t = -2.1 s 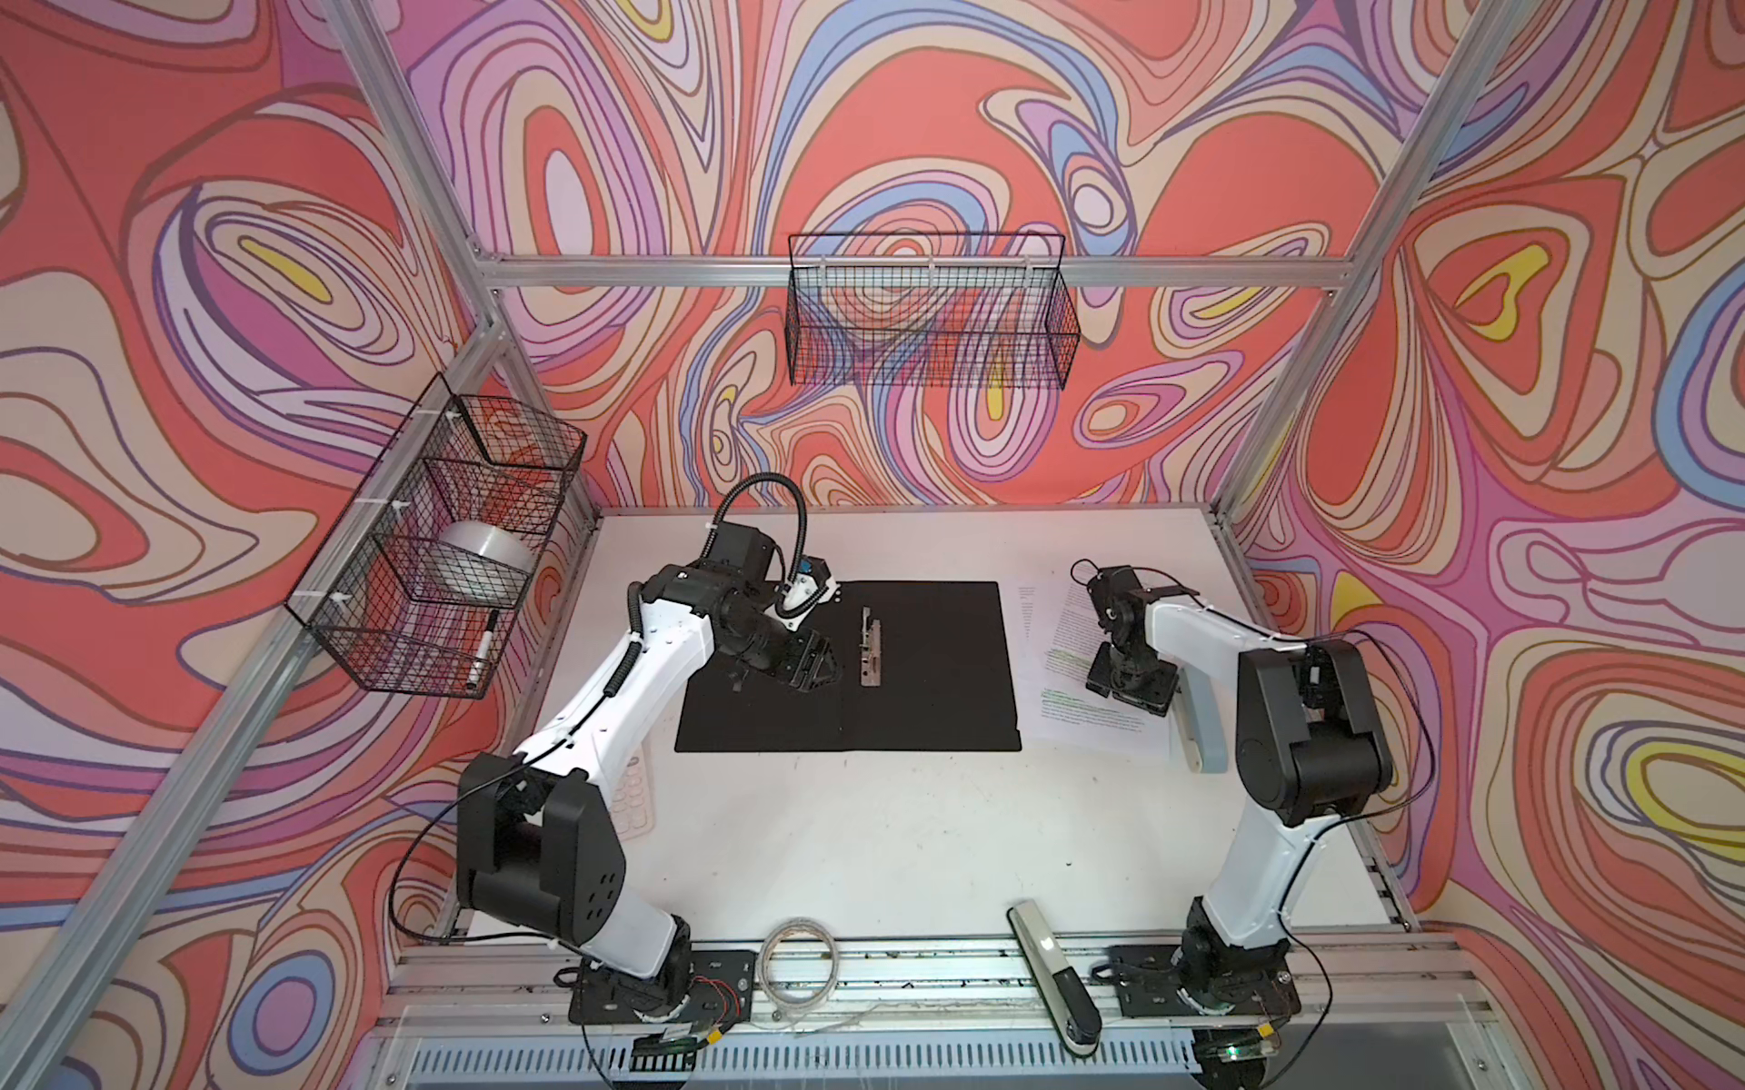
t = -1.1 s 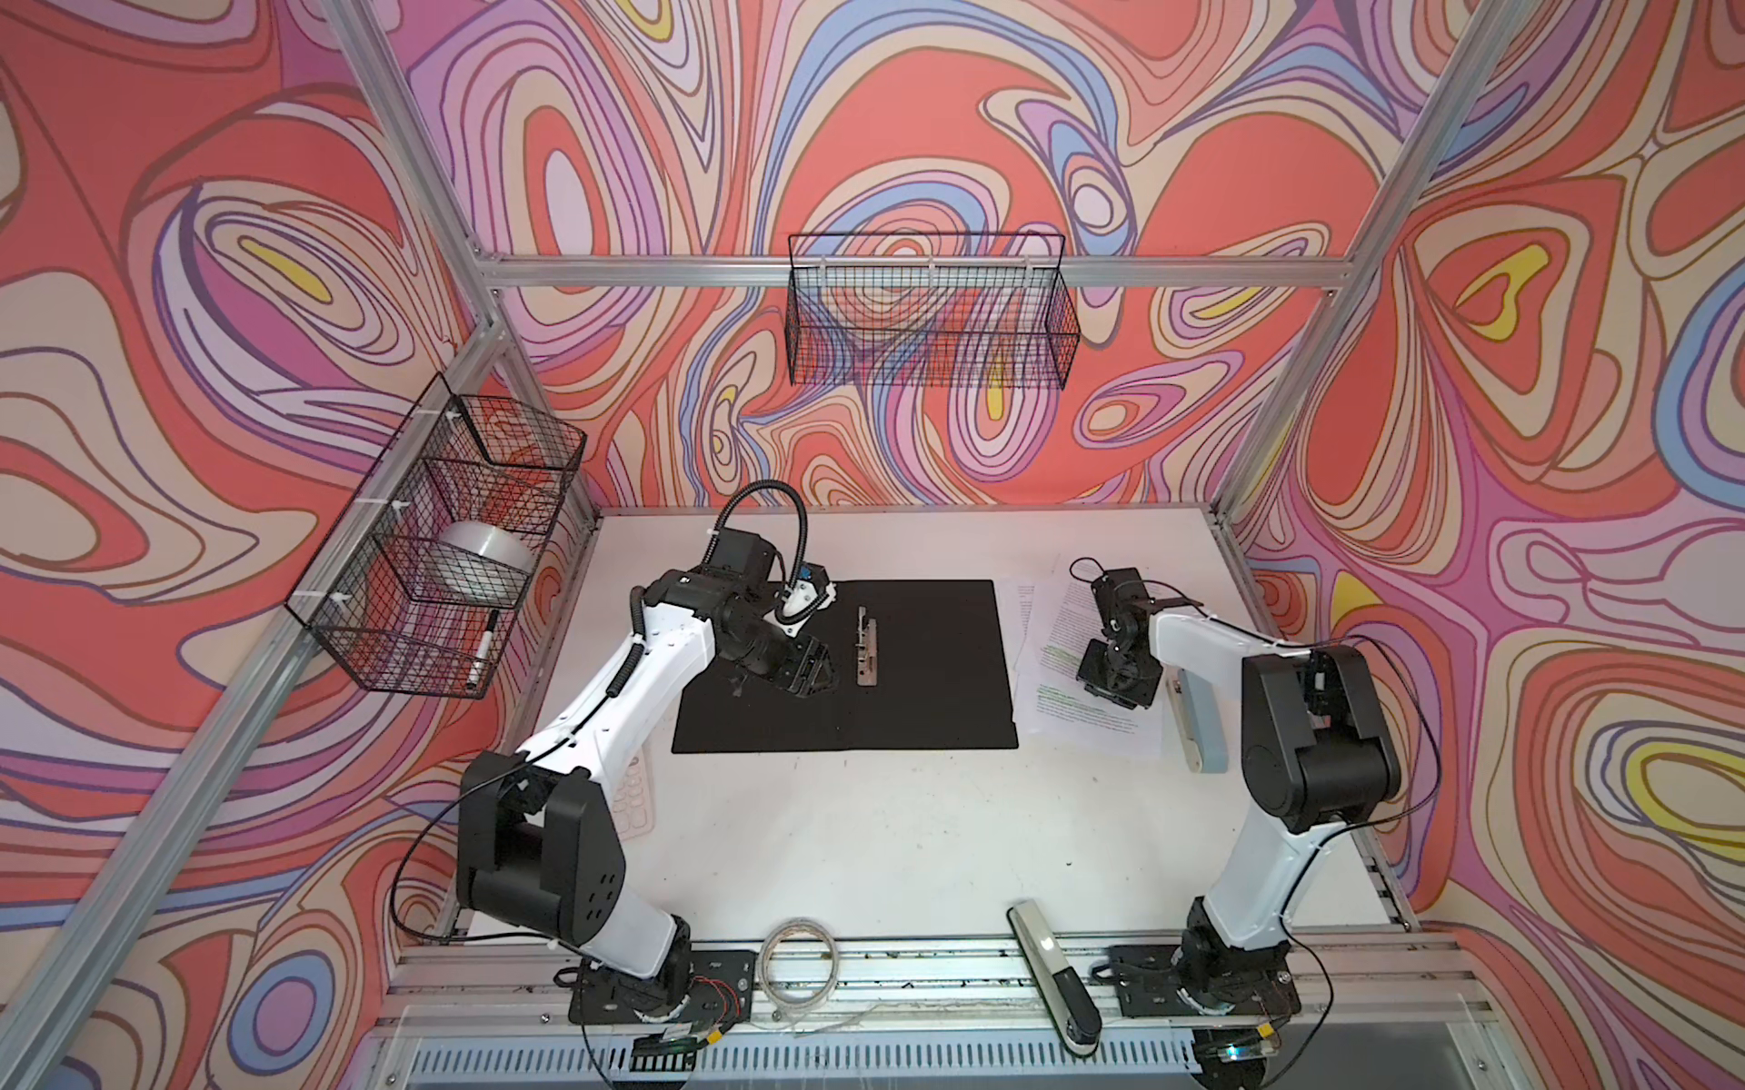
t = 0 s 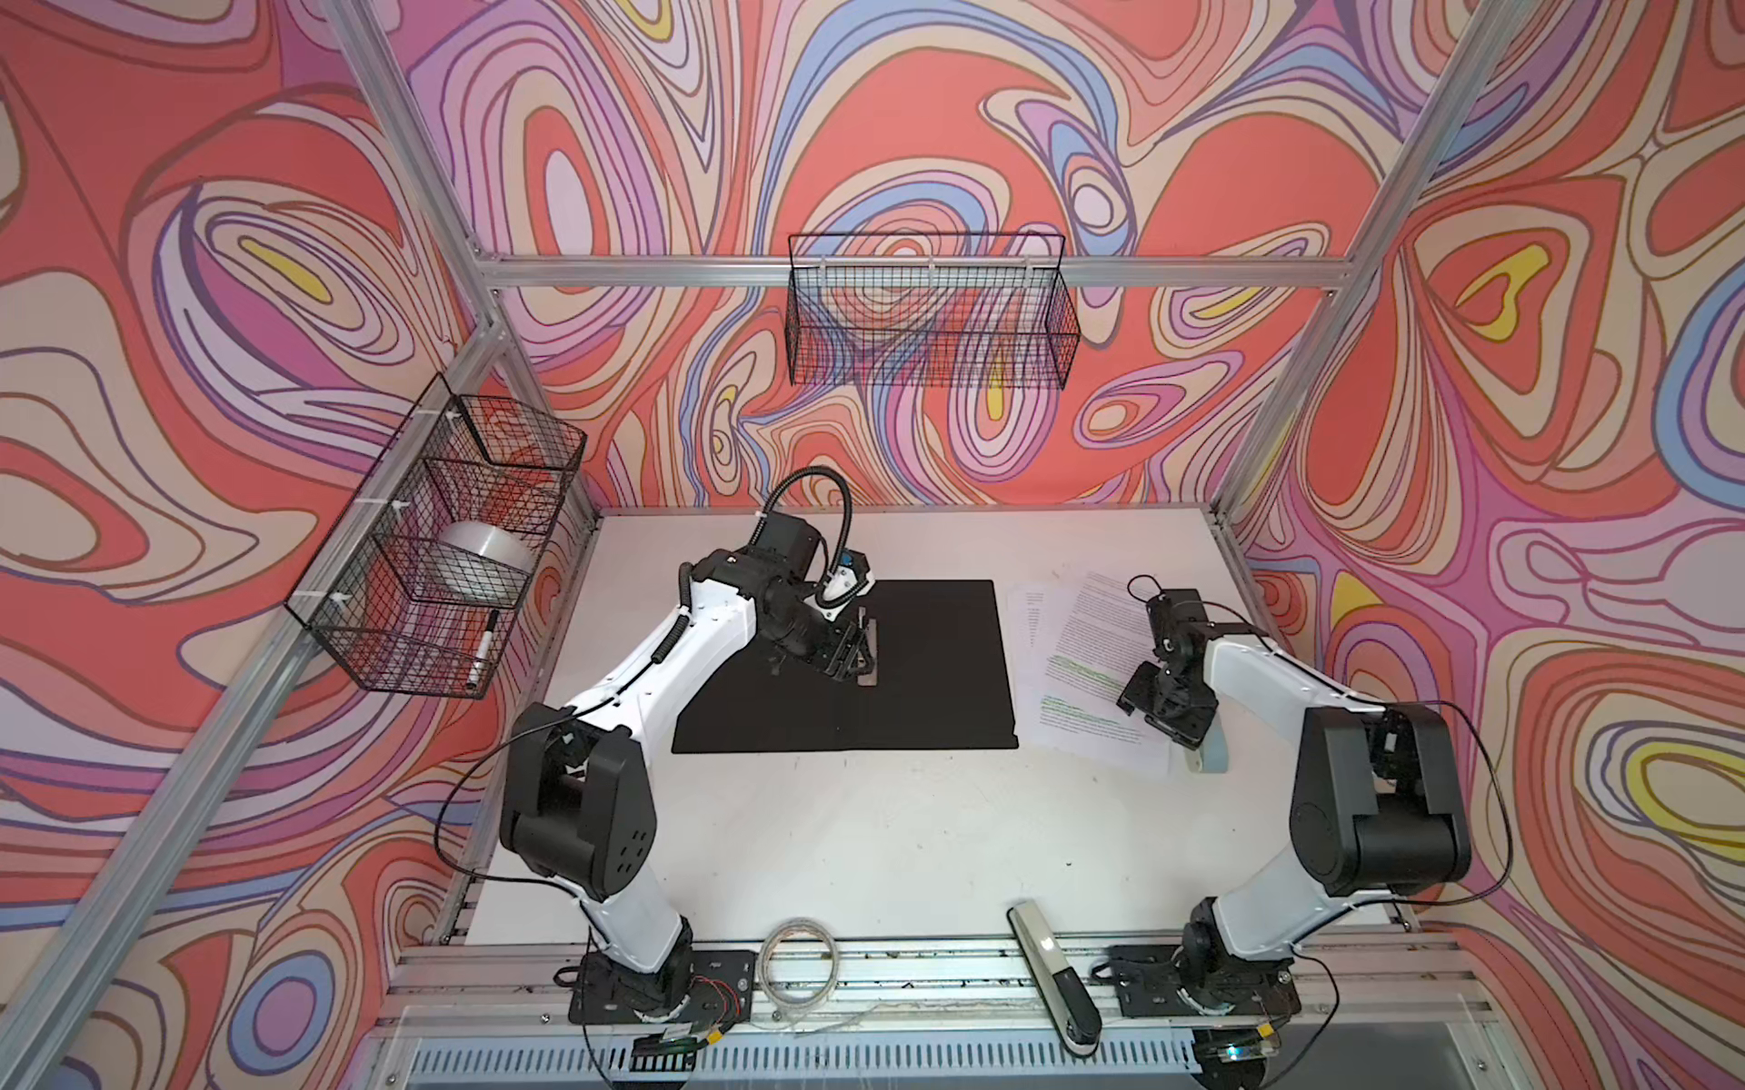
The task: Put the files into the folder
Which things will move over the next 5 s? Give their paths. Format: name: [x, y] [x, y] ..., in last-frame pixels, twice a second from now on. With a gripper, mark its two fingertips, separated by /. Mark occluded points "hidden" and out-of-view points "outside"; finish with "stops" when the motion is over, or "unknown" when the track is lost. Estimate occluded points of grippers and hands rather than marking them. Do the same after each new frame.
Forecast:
printed sheet with green highlight: [1107, 673] [1098, 664] [1093, 656] [1093, 652] [1095, 649] [1096, 641] [1100, 639] [1107, 646] [1108, 646] [1109, 648] [1104, 629]
right gripper: [1121, 706]/[1167, 736] [1123, 702]/[1160, 730] [1127, 694]/[1156, 720] [1126, 688]/[1158, 714] [1118, 683]/[1155, 710] [1117, 678]/[1149, 703] [1122, 675]/[1148, 695] [1130, 672]/[1153, 691] [1131, 670]/[1151, 687] [1131, 670]/[1146, 682] [1121, 641]/[1128, 648]

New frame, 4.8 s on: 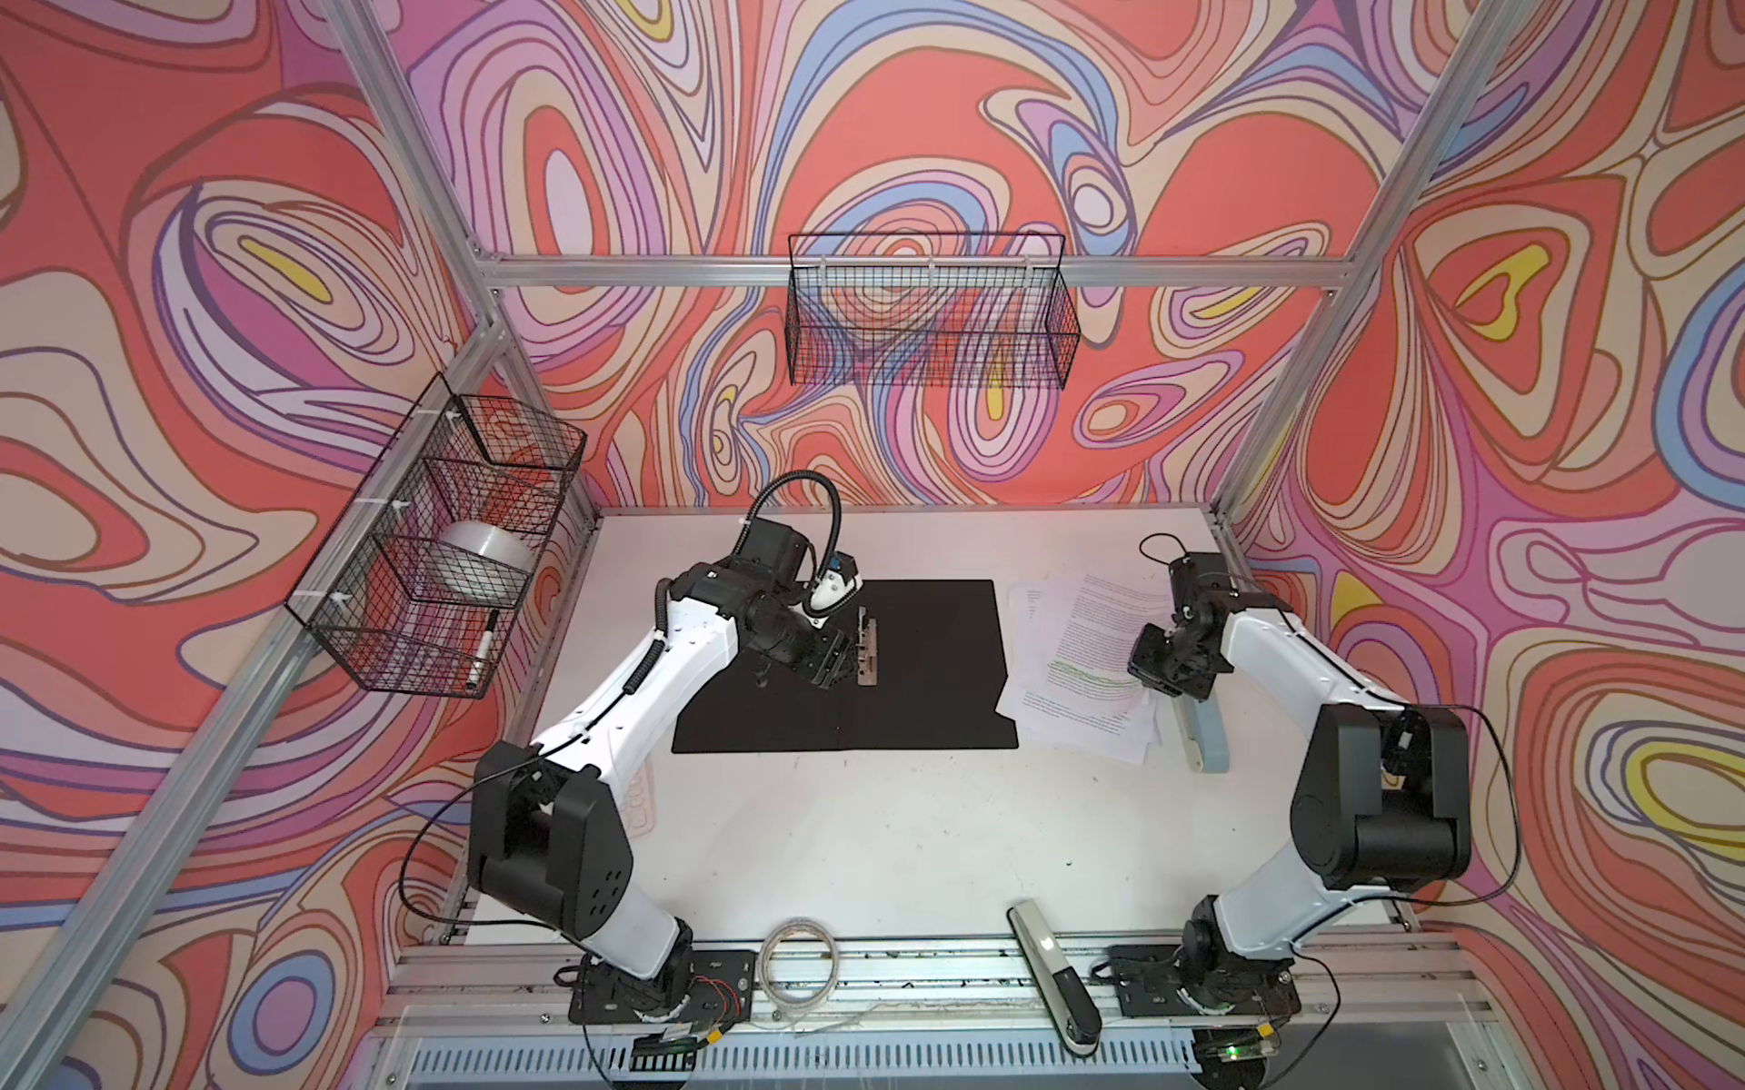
printed sheet with green highlight: [1110, 649] [1067, 617] [992, 626] [942, 650] [935, 659] stops
left gripper: [823, 687]/[845, 668] [808, 669]/[825, 641] [785, 656]/[797, 623] [777, 649]/[788, 616] [780, 651]/[791, 619] [780, 652]/[791, 619] [777, 658]/[791, 625] [770, 667]/[782, 633] stops
right gripper: [1131, 670]/[1142, 679] [1076, 609]/[1081, 616] [1006, 608]/[1011, 616] [982, 666]/[988, 674] [986, 694]/[995, 700] [991, 702]/[1007, 713] [963, 676]/[981, 687] [910, 650]/[931, 660] [876, 653]/[896, 662] [862, 641]/[878, 652] [858, 643]/[875, 653]

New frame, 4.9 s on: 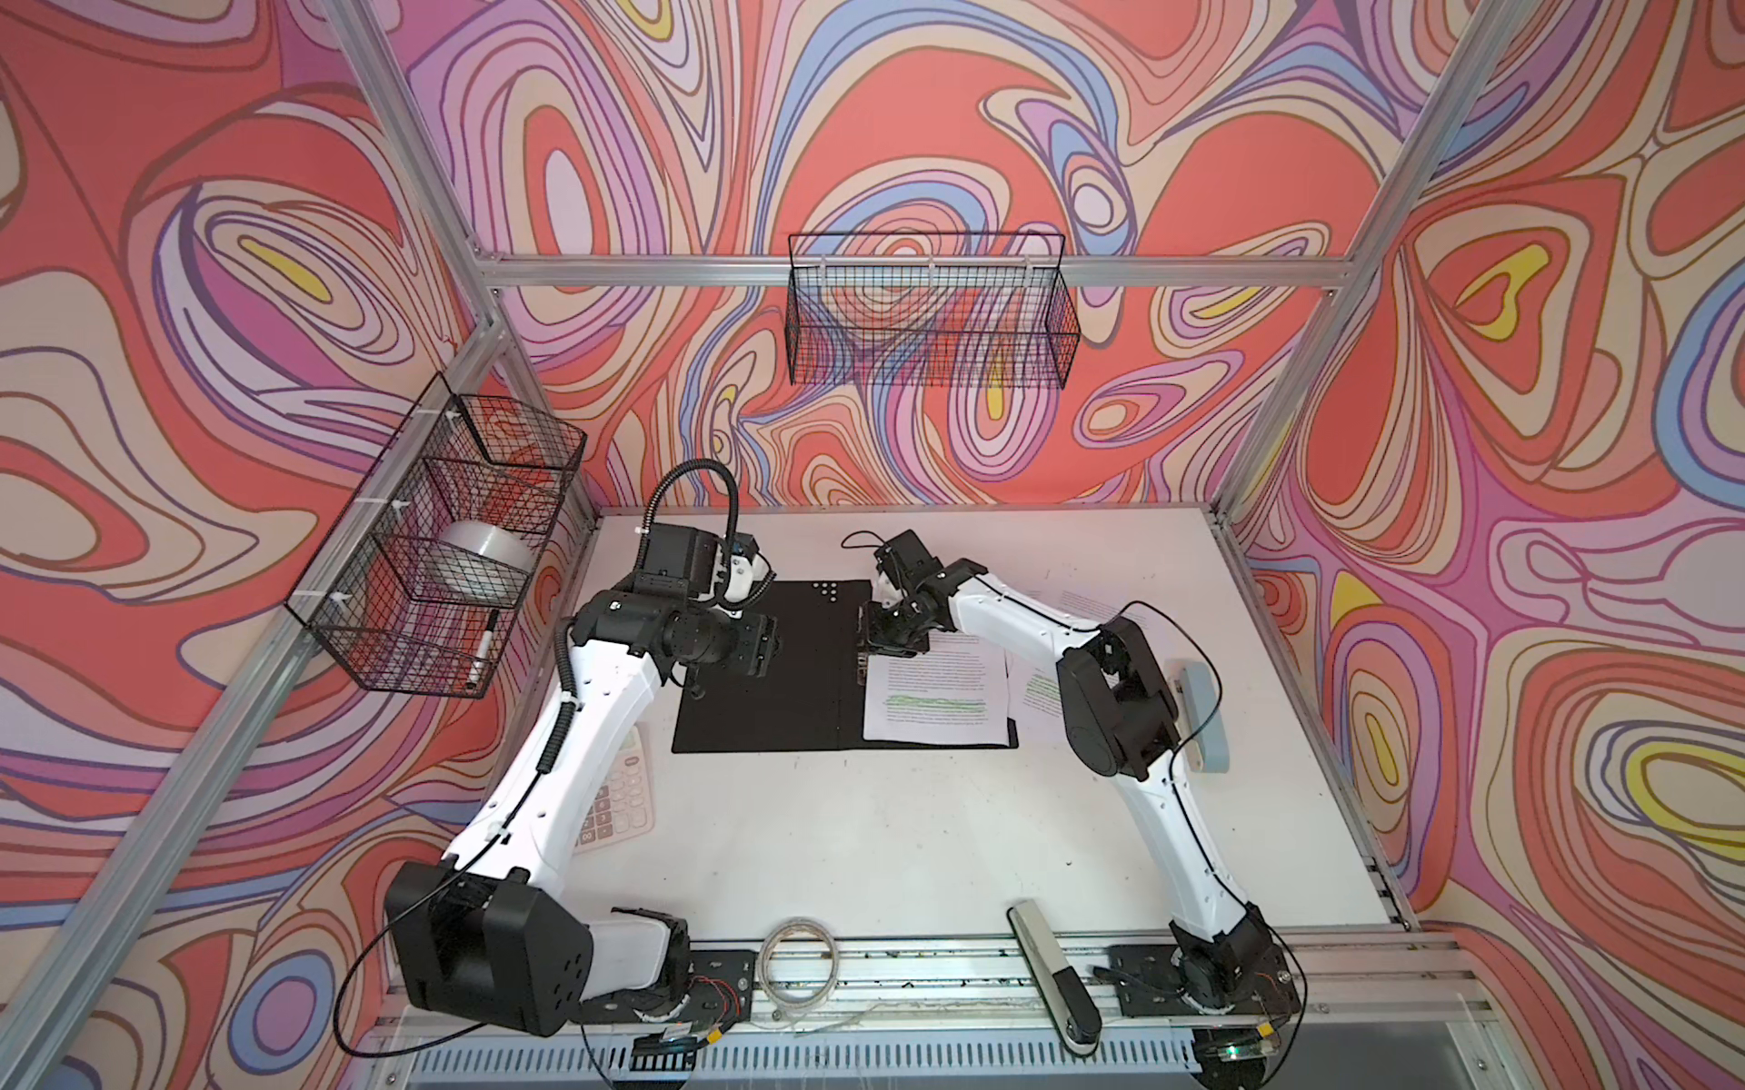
right gripper: [862, 643]/[878, 654] [845, 643]/[862, 651] [908, 614]/[932, 626] [1049, 660]/[1093, 683] [1087, 707]/[1129, 736] [1112, 737]/[1150, 768] [1118, 741]/[1147, 768] [1119, 738]/[1144, 762] [1114, 734]/[1140, 758] [1114, 732]/[1133, 752] [1121, 728]/[1129, 738]

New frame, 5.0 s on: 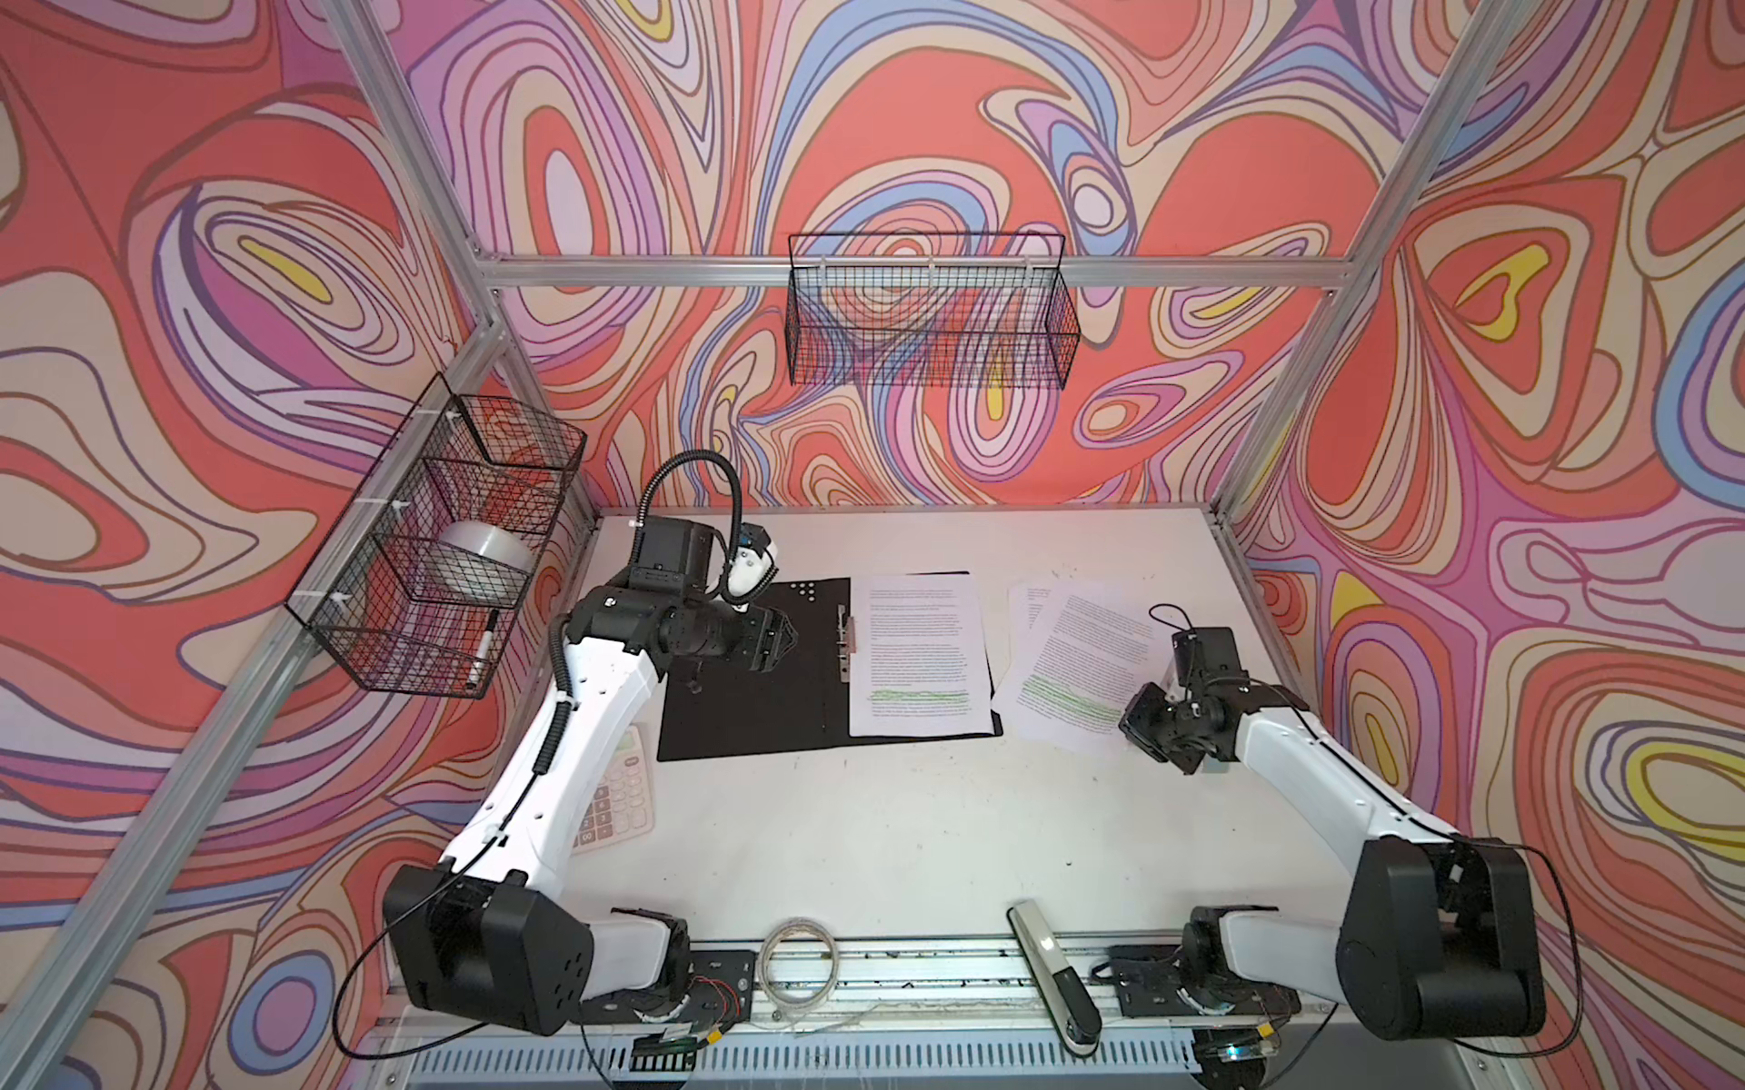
printed sheet with green highlight: [1082, 673] [1085, 654] [1069, 646] [1035, 612] [987, 586] [944, 621] [914, 650] [894, 657] stops
left gripper: [780, 668]/[793, 638] [780, 665]/[793, 632] [777, 662]/[791, 629] [777, 660]/[791, 628] [777, 658]/[791, 625] [777, 657]/[791, 624] [789, 662]/[799, 631] [803, 673]/[810, 647] [820, 683]/[825, 665] stops
right gripper: [1121, 728]/[1129, 738] [1121, 662]/[1126, 670] [1110, 624]/[1115, 632] [1050, 561]/[1056, 569] [990, 514]/[995, 522] [962, 520]/[979, 537] [960, 563]/[984, 583] [959, 623]/[984, 643] [957, 644]/[982, 665] stops

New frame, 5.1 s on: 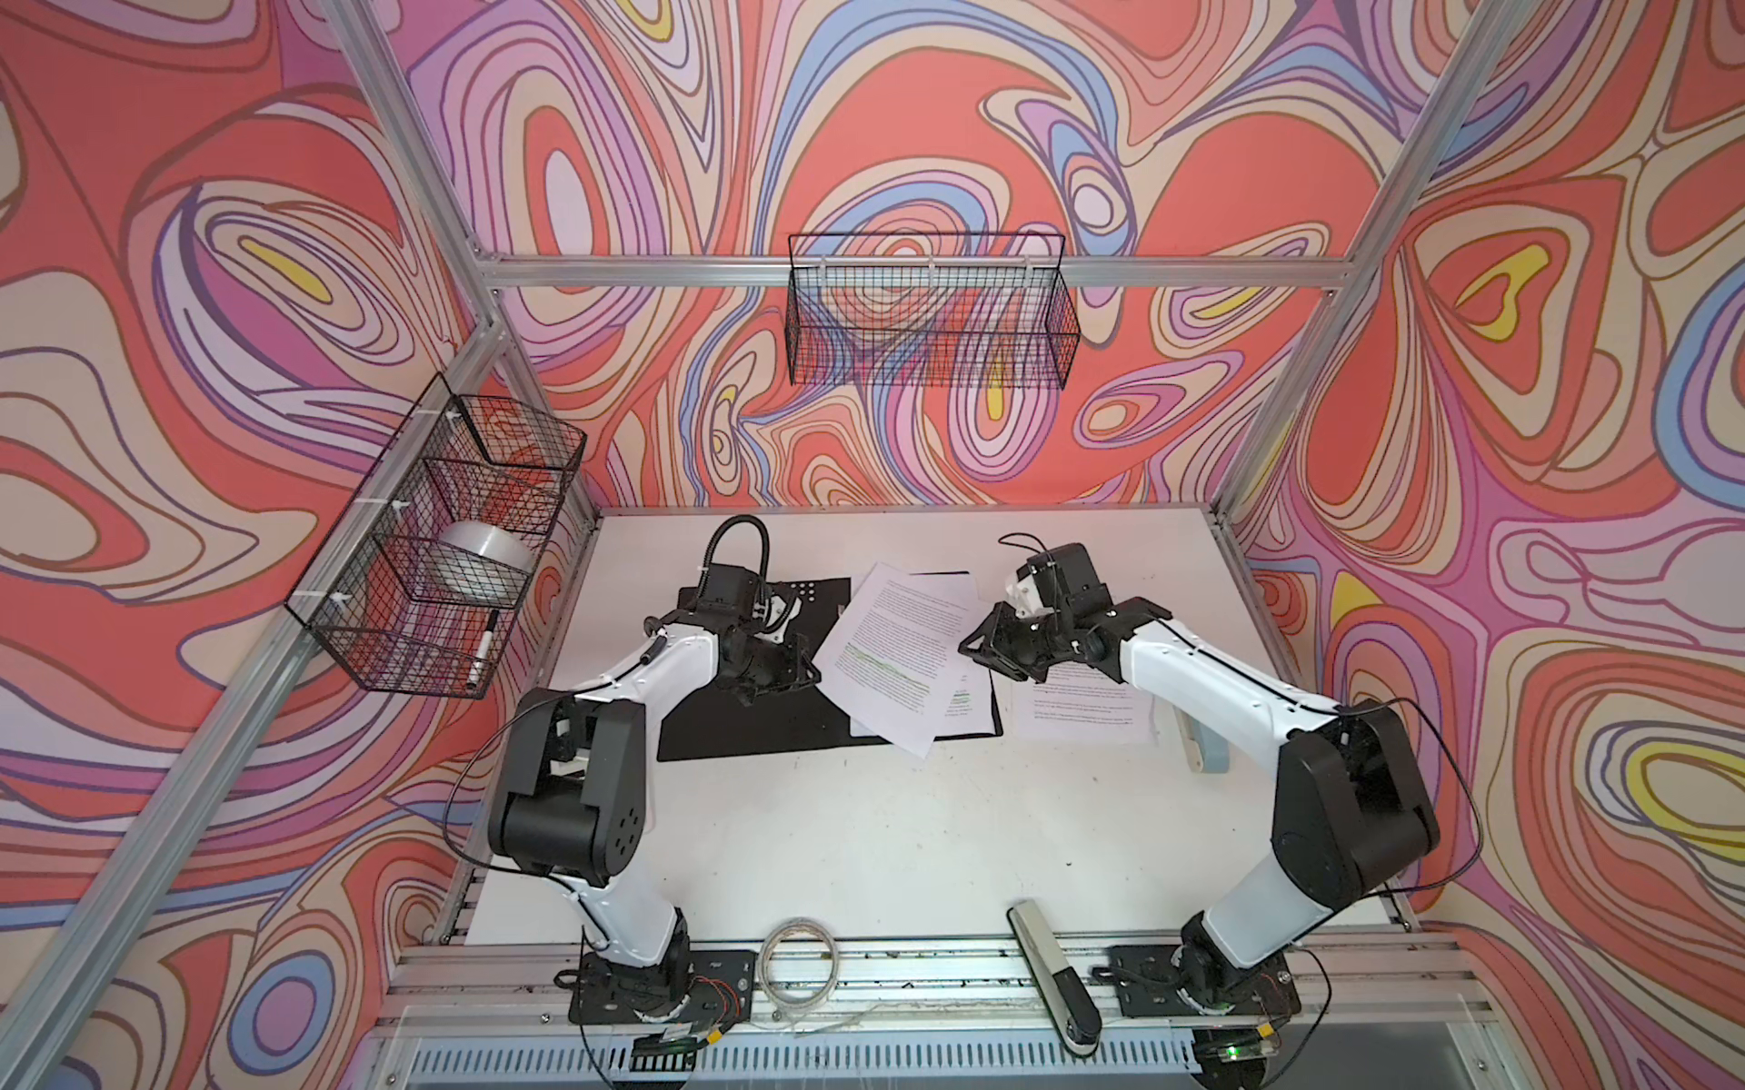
printed sheet with green highlight: [897, 657] [883, 624] [864, 613] [892, 646] [915, 662] [923, 673] [924, 674] [918, 665] stops
left gripper: [818, 681]/[821, 673] [821, 640]/[823, 632] [870, 583]/[872, 575] [903, 636]/[909, 628] [930, 690]/[938, 681] [915, 694]/[937, 674] [820, 672]/[843, 644] [778, 671]/[798, 641] [775, 674]/[795, 644] [777, 676]/[796, 646] [792, 674]/[811, 646]
right gripper: [960, 646]/[984, 668] [960, 649]/[984, 670] [952, 649]/[976, 670] [976, 645]/[1004, 667] [1028, 655]/[1056, 677] [1018, 667]/[1046, 687] [997, 660]/[1025, 679] [984, 639]/[1010, 656] [985, 634]/[1010, 650] [989, 637]/[1014, 651] [981, 672]/[1006, 683]

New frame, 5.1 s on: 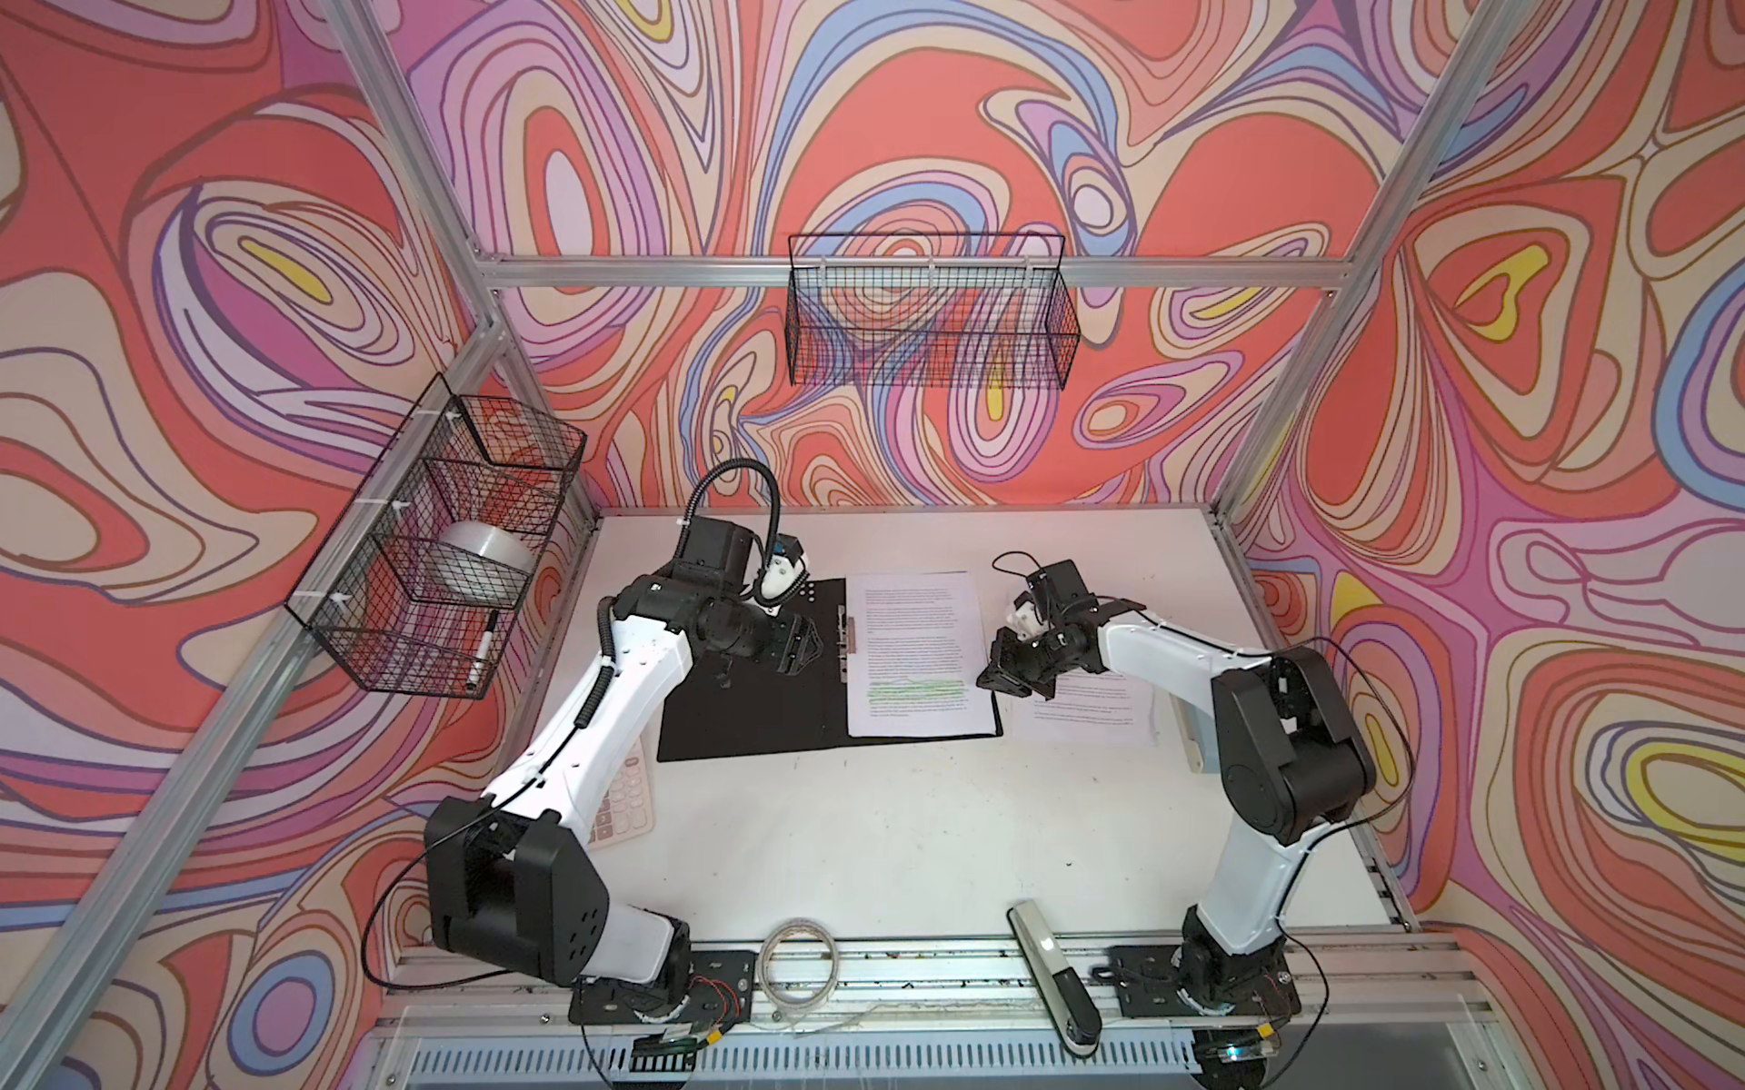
left gripper: [796, 673]/[815, 646] [796, 679]/[815, 651] [792, 680]/[811, 653] [790, 683]/[810, 656] [788, 687]/[810, 659] [785, 689]/[807, 662] [829, 676]/[851, 649] stops
right gripper: [979, 681]/[1003, 692] [982, 703]/[1003, 714] [984, 687]/[1005, 700] [986, 692]/[1008, 706] [990, 711]/[1012, 725] [987, 706]/[1012, 722] [1066, 714]/[1096, 744] [1112, 755]/[1137, 790] [1115, 743]/[1136, 778] [1117, 732]/[1135, 765] [1118, 725]/[1134, 758]

